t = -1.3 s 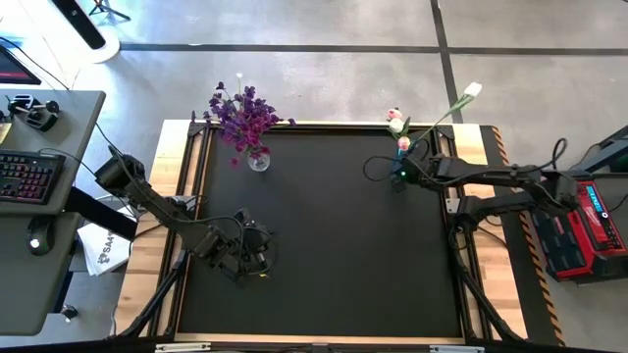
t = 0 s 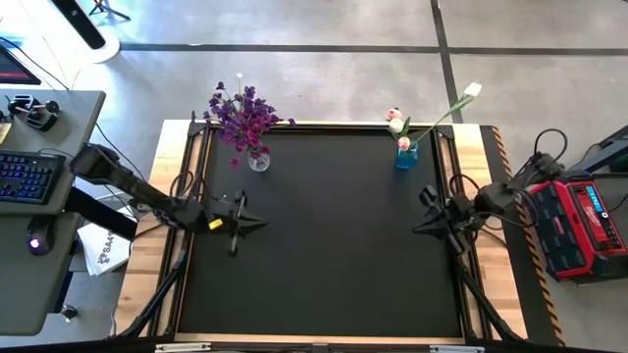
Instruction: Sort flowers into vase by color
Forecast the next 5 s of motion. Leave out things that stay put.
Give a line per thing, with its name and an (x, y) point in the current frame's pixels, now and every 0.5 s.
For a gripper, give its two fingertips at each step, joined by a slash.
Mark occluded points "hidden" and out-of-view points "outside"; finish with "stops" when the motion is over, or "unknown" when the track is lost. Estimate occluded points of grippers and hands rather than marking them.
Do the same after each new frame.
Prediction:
left gripper: (268, 222)/(268, 224) (261, 207)/(261, 209) (250, 204)/(250, 206) (242, 197)/(242, 199) (240, 190)/(240, 192) (243, 191)/(243, 193) (246, 208)/(246, 210) stops
right gripper: (412, 229)/(412, 231) (414, 219)/(414, 221) (406, 222)/(407, 225) (397, 205)/(397, 207) (394, 192)/(394, 195) stops

